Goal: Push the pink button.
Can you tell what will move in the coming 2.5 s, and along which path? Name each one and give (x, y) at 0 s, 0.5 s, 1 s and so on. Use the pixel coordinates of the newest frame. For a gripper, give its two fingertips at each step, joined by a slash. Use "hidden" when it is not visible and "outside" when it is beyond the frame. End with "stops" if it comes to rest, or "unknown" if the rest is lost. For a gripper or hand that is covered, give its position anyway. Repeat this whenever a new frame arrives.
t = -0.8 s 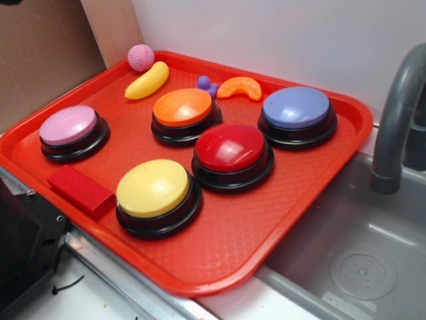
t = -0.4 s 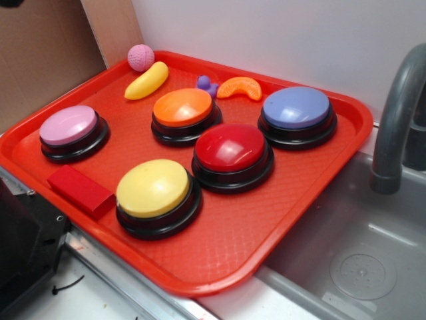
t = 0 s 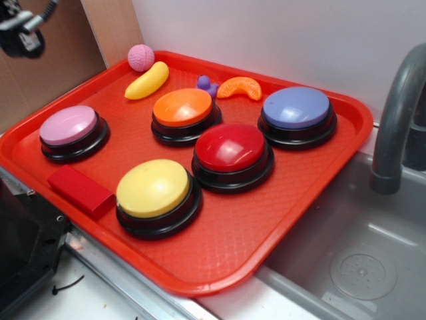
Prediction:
robot's right gripper: (8, 50)/(42, 55) (51, 90)/(82, 104) (68, 108)/(97, 124) (71, 112)/(101, 129) (61, 100)/(92, 116) (59, 81)/(92, 96)

